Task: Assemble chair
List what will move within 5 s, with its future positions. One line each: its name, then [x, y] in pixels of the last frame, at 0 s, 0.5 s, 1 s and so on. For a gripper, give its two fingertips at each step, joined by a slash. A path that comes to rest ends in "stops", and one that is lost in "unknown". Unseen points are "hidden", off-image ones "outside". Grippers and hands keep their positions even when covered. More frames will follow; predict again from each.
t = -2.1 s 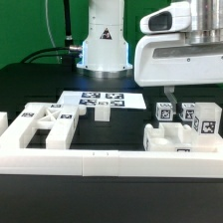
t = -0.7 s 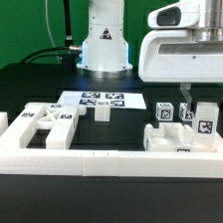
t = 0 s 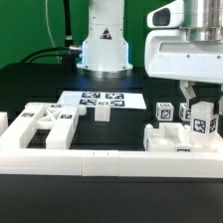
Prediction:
white chair leg: [204, 124] [205, 124] [206, 125] [206, 125] [206, 125] [206, 125] [206, 125] [201, 124] [189, 123] [186, 124] [186, 124]
white chair seat: [182, 141] [181, 140] [181, 140] [181, 140] [181, 140] [181, 140] [181, 140] [176, 140] [167, 138] [164, 138] [164, 139]
gripper: [198, 109]/[215, 112] [202, 109]/[214, 112] [200, 108]/[217, 115] [192, 109]/outside [186, 110]/outside [188, 111]/outside [196, 111]/[221, 110] [196, 110]/[216, 111] [181, 109]/[200, 111] [170, 106]/[208, 112] [145, 87]/[187, 92]

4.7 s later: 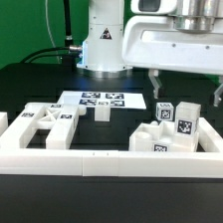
gripper: [163, 97]/[206, 102] [147, 88]/[189, 93] [125, 91]/[166, 93] [103, 97]/[140, 99] [91, 105]/[125, 107] [85, 102]/[118, 104] [84, 101]/[117, 103] [86, 105]/[118, 105] [88, 110]/[121, 111] [89, 109]/[121, 109] [96, 111]/[110, 111]

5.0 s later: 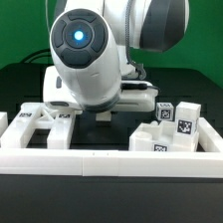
white chair leg: [104, 110] [111, 94] [114, 93] [124, 84] [122, 90] [122, 96] [122, 100] [145, 106] [149, 109] [148, 110] [147, 113]
gripper: [96, 111]/[110, 111] [104, 93]/[119, 93] [106, 93]/[122, 93] [115, 81]/[132, 80] [116, 82]/[134, 81] [110, 85]/[129, 85] [114, 85]/[133, 85] [142, 92]/[161, 93] [141, 90]/[160, 90] [138, 93]/[157, 94] [142, 100]/[161, 101]

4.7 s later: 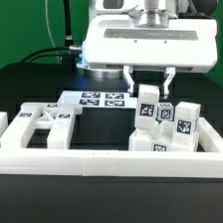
white chair leg: [186, 124] [189, 123] [192, 123] [194, 122] [194, 122] [194, 122] [194, 122] [196, 122] [200, 121] [203, 121] [204, 122]
white chair seat: [164, 139] [166, 139] [169, 138] [170, 138] [170, 138] [170, 138] [170, 138] [172, 138] [176, 137] [178, 137] [179, 138]
white chair leg: [147, 111] [147, 114] [146, 116] [146, 117] [146, 117] [146, 117] [146, 117] [149, 117] [153, 116] [157, 116] [160, 117]
gripper: [139, 97]/[158, 98] [144, 100]/[162, 101] [134, 99]/[175, 101] [116, 90]/[161, 92] [119, 95]/[163, 96] [124, 97]/[168, 95] [117, 105]/[161, 105] [140, 105]/[159, 104] [143, 105]/[162, 106] [154, 101]/[168, 105] [157, 101]/[166, 106]

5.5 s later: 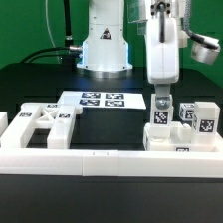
gripper: [163, 103]/[163, 106] [160, 96]/[171, 107] [148, 99]/[180, 107] [141, 101]/[183, 105] [139, 104]/[183, 106] [151, 105]/[170, 106] [151, 104]/[169, 107] [153, 104]/[166, 108] [158, 104]/[162, 109] [159, 103]/[162, 111] [152, 102]/[169, 112]

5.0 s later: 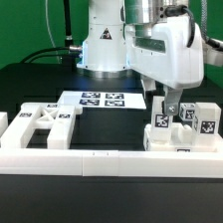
white chair leg: [206, 124] [206, 124] [206, 124] [204, 125] [201, 125] [202, 125] [205, 124] stops
white chair seat: [181, 141] [181, 141] [181, 141] [179, 141] [176, 141] [177, 141] [181, 141] stops
white chair leg: [162, 120] [162, 120] [162, 120] [160, 120] [156, 120] [157, 121] [161, 121] stops
gripper: [152, 102]/[169, 112] [142, 104]/[177, 110] [136, 105]/[179, 108] [135, 108]/[176, 108] [146, 108]/[165, 108] [150, 107]/[169, 110] [157, 106]/[171, 110] [163, 106]/[168, 110] [161, 106]/[171, 114] [153, 107]/[180, 115] [145, 109]/[185, 114]

